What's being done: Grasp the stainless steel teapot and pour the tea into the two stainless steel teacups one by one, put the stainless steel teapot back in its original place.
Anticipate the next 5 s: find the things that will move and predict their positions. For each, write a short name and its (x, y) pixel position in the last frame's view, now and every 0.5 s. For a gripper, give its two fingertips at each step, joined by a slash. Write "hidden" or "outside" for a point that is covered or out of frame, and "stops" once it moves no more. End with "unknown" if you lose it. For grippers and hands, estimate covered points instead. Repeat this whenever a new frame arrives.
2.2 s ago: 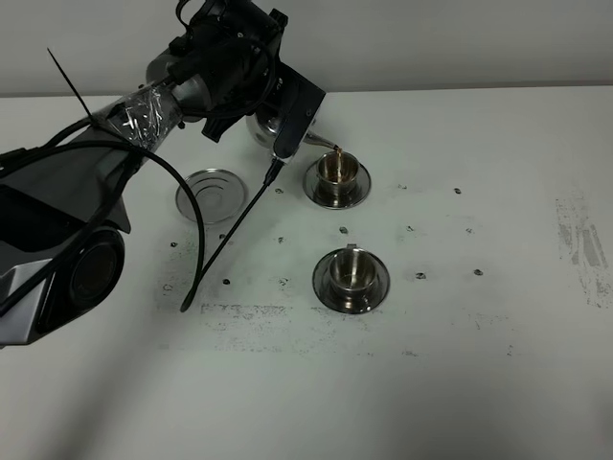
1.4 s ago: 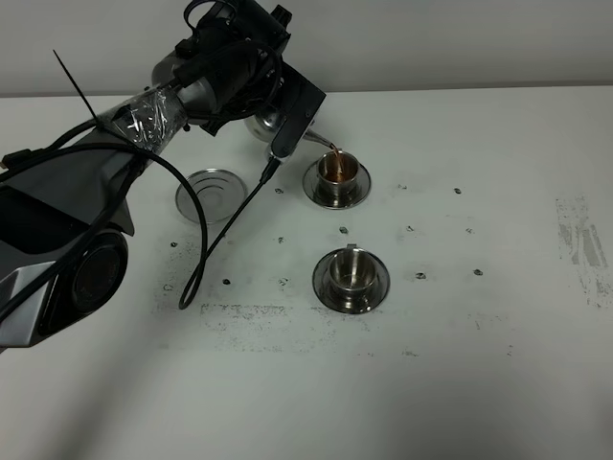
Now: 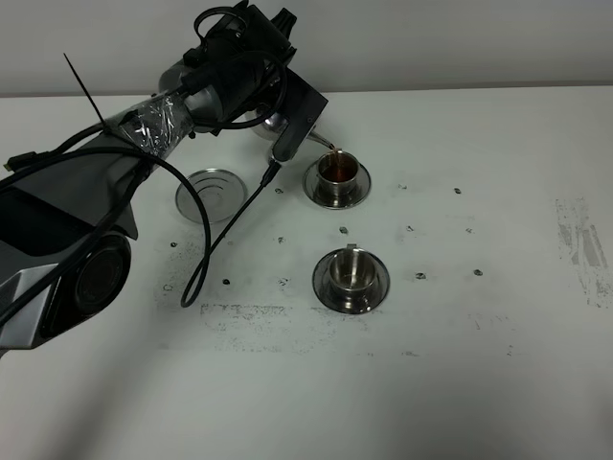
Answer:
stainless steel teapot: (279, 108) (280, 107) (282, 106) (283, 105) (287, 105) (287, 105) (287, 104) (285, 101) (281, 97) (271, 104) (271, 125)
black robot gripper: (253, 81)/(257, 89) (254, 81)/(258, 88) (256, 80)/(260, 87) (258, 79)/(261, 86) (261, 79)/(265, 86) (261, 79)/(265, 86) (257, 79)/(261, 87) (250, 81)/(254, 89) (238, 92)/(243, 100) (233, 111)/(240, 118) (234, 132)/(241, 139)

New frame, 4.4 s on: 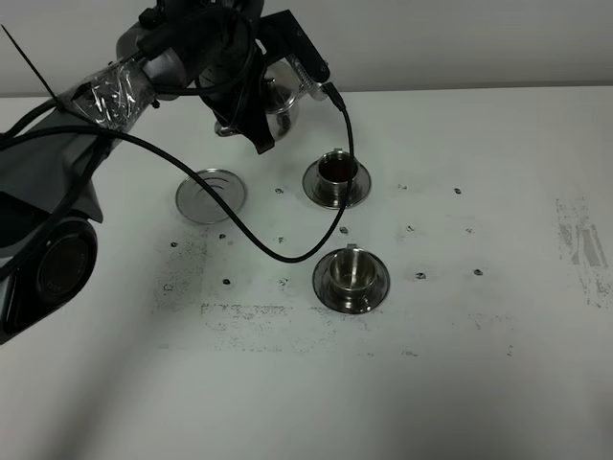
stainless steel teapot: (271, 101) (271, 124) (272, 130) (273, 106) (293, 79) (323, 121) (305, 194) (297, 226) (274, 230) (259, 227) (264, 218)
black robot gripper: (233, 108)/(239, 115) (234, 132)/(240, 138) (235, 138)/(242, 145) (236, 116)/(242, 123) (250, 92)/(257, 98) (267, 122)/(274, 130) (246, 182)/(251, 192) (241, 204)/(244, 214) (222, 202)/(225, 211) (212, 194)/(214, 203) (222, 184)/(224, 194)

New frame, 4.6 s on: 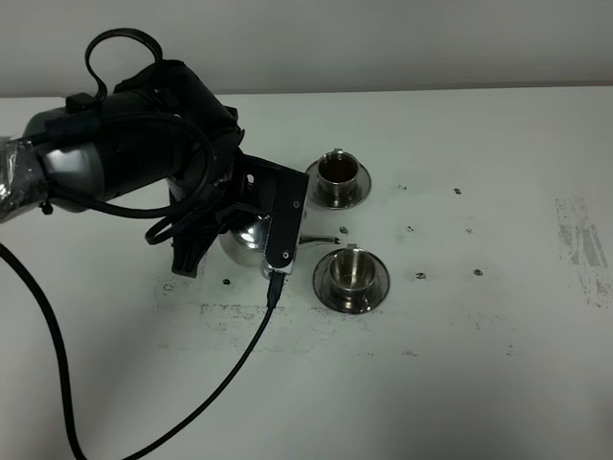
stainless steel teapot: (256, 225) (268, 216) (275, 211) (278, 208) (278, 204) (279, 211) (280, 210) (281, 204) (281, 202) (282, 199) (284, 198)
black robot gripper: (211, 191)/(213, 200) (226, 182)/(228, 192) (236, 176)/(238, 185) (243, 171)/(244, 180) (249, 164)/(249, 173) (253, 170)/(253, 179) (255, 169)/(255, 178) (259, 163)/(259, 173) (259, 160)/(259, 170) (262, 157)/(262, 167) (265, 156)/(265, 165)

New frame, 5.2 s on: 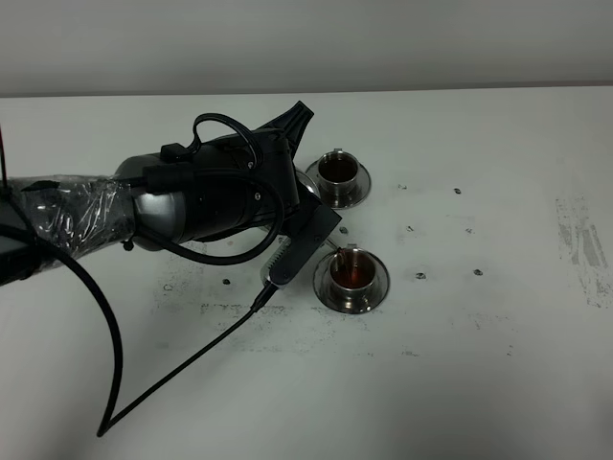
stainless steel teapot: (284, 197) (290, 194) (292, 192) (292, 189) (294, 187) (296, 186) (300, 186) (303, 185) (302, 185) (300, 185) (302, 192)
black robot gripper: (265, 155)/(265, 165) (272, 152)/(272, 161) (275, 149)/(275, 159) (276, 147)/(276, 156) (278, 145)/(278, 155) (281, 144)/(281, 154) (286, 143)/(286, 153) (289, 143)/(289, 152) (287, 143)/(287, 152) (285, 143)/(285, 152) (274, 154)/(274, 164)

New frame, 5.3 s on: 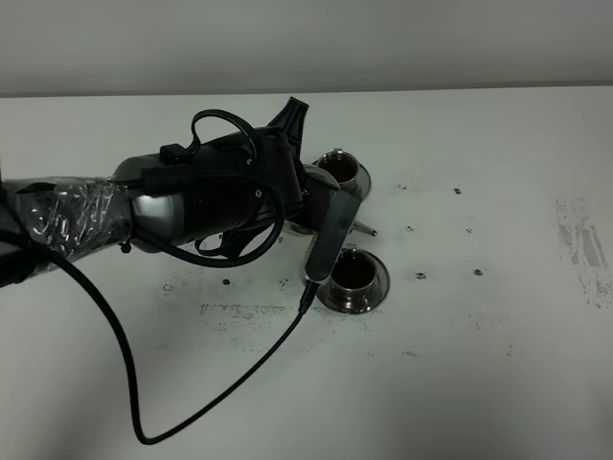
stainless steel teapot: (304, 196) (303, 227) (276, 261) (260, 276) (256, 260) (226, 216) (198, 174) (199, 164) (208, 174) stops
black robot gripper: (266, 162)/(267, 172) (248, 228)/(253, 236) (229, 273)/(235, 280) (217, 291)/(224, 298) (214, 278)/(222, 284) (189, 237)/(197, 242) (169, 198)/(178, 202) (175, 190)/(184, 194) (186, 198)/(194, 202) stops

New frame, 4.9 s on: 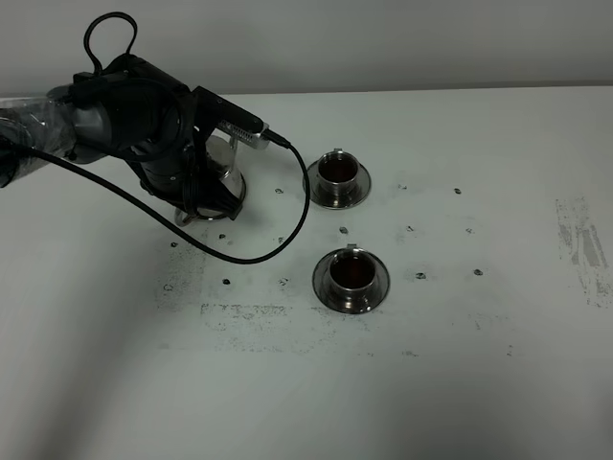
black robot gripper: (185, 199)/(195, 204) (171, 191)/(208, 206) (156, 162)/(197, 177) (129, 134)/(172, 150) outside outside outside outside outside outside outside

